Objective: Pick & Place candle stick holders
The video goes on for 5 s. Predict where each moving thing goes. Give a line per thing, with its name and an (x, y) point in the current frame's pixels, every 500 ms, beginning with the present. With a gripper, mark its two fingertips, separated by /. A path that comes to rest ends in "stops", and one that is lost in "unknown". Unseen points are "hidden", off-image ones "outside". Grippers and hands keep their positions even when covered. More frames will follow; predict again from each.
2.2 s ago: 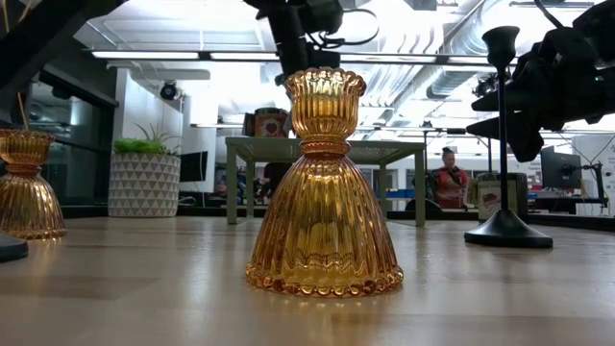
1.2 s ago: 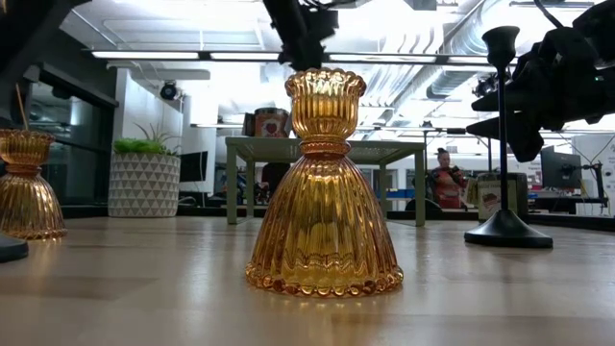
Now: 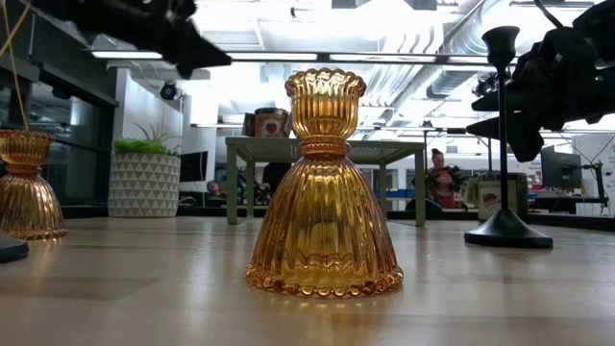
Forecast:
robot's left gripper: (234, 60)/(234, 60) (207, 79)/(207, 79) (190, 82)/(190, 82) (180, 81)/(180, 80) (170, 98)/(170, 98) (169, 104)/(169, 104) stops
robot's right gripper: (471, 111)/(466, 131) (471, 111)/(466, 131) (471, 111)/(466, 131) (471, 111)/(466, 131) (471, 111)/(466, 131) (471, 111)/(466, 131) (471, 111)/(466, 131) (471, 111)/(466, 131) (471, 111)/(466, 131) (469, 102)/(464, 122) (460, 69)/(461, 88)

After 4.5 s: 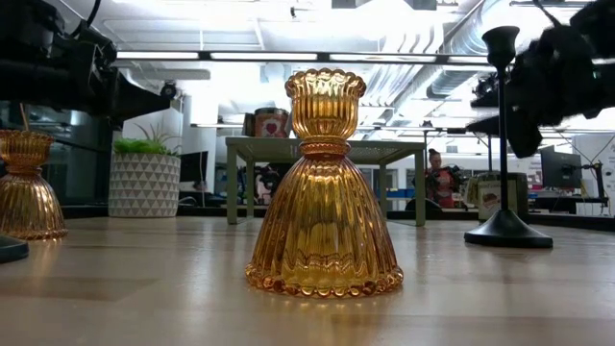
pale green printed mug: (500, 197) (500, 197) (500, 197) (500, 197) (500, 197) (500, 197) (498, 197) (494, 192) (478, 160) (442, 100) (404, 108)
robot's right gripper: (469, 102)/(464, 122) (460, 69)/(461, 88) (477, 105)/(492, 114) (492, 138)/(511, 140) (487, 167)/(528, 163) (482, 185)/(526, 178) (480, 195)/(522, 189) (481, 194)/(519, 188) (474, 150)/(508, 150) (432, 91)/(456, 98) (392, 95)/(406, 101)

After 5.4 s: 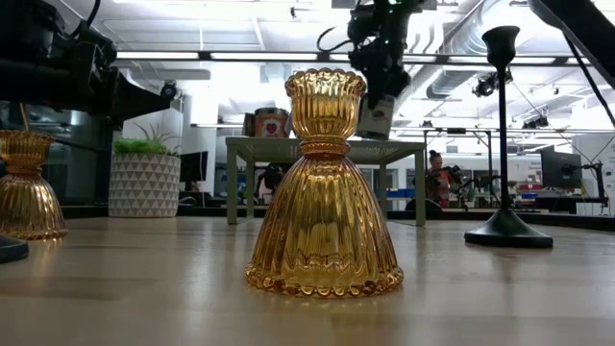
pale green printed mug: (373, 115) (363, 122) stops
robot's right gripper: (372, 109)/(383, 113) (363, 118)/(372, 120) (363, 121)/(372, 124) (362, 122)/(371, 125) (360, 122)/(371, 125) (358, 121)/(372, 125) (357, 115)/(372, 120) (379, 87)/(400, 97) (436, 86)/(458, 97) (526, 79)/(520, 99) outside/(608, 119)

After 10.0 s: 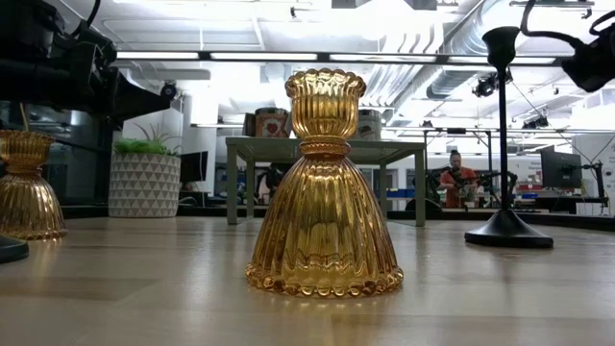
pink glass candlestick holder: hidden hidden (553, 84) (439, 81) (382, 98) (378, 114) (375, 122) stops
robot's right gripper: outside outside (550, 54)/(565, 62) (437, 57)/(453, 63) (382, 81)/(397, 86) (374, 101)/(389, 105) (375, 106)/(390, 110) (372, 111)/(387, 115) (370, 112)/(388, 116) (362, 111)/(383, 115) (365, 94)/(387, 100)

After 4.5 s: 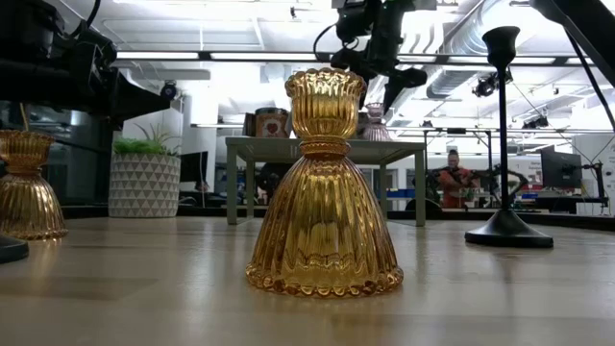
robot's right gripper: (362, 111)/(383, 115) (365, 94)/(387, 100) (382, 64)/(401, 71) (424, 48)/(437, 56) (464, 57)/(475, 71) (504, 71)/(510, 88) (516, 82)/(514, 103) (506, 66)/(500, 91) (472, 11)/(461, 44) outside/(396, 20) outside/(414, 23)

